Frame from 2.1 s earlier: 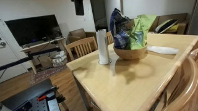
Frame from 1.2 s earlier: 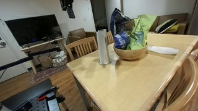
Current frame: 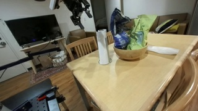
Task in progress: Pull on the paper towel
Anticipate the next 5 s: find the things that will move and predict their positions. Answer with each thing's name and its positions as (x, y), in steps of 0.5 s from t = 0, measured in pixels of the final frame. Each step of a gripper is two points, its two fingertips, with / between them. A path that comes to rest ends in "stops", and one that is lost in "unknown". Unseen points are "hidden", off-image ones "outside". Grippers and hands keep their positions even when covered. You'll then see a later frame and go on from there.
gripper: (91, 18)/(84, 28) (92, 21)/(84, 30) (93, 28)/(85, 33) (95, 28)/(90, 32) (97, 28)/(94, 30) (98, 30)/(96, 31) (99, 24)/(97, 25) (102, 22)/(100, 24) (102, 26)/(101, 29) (102, 29)/(101, 32) (103, 33)/(101, 36)

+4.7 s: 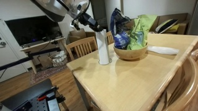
white paper towel: (103, 47) (102, 48) (101, 48) (100, 48) (100, 49) (99, 51) (100, 53) (101, 56) (102, 58) (102, 60) (102, 60)
gripper: (102, 30)/(101, 33) (103, 34)/(102, 36) (103, 35)/(103, 35) (100, 36)/(100, 36) (100, 33)/(100, 33) (103, 34)/(103, 34) (105, 39)/(105, 39) (107, 43)/(107, 43) (109, 45)/(109, 45) (110, 46)/(110, 46) (110, 46)/(110, 46)

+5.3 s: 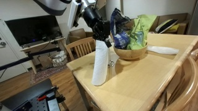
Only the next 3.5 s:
white paper towel: (102, 60) (101, 62) (100, 64) (100, 64) (100, 63) (101, 61) (101, 59) (101, 59)
gripper: (110, 47)/(110, 47) (109, 52)/(109, 52) (110, 59)/(109, 59) (110, 60)/(110, 60) (113, 55)/(108, 57) (114, 41)/(103, 48) (101, 13)/(92, 25) (97, 7)/(89, 19)

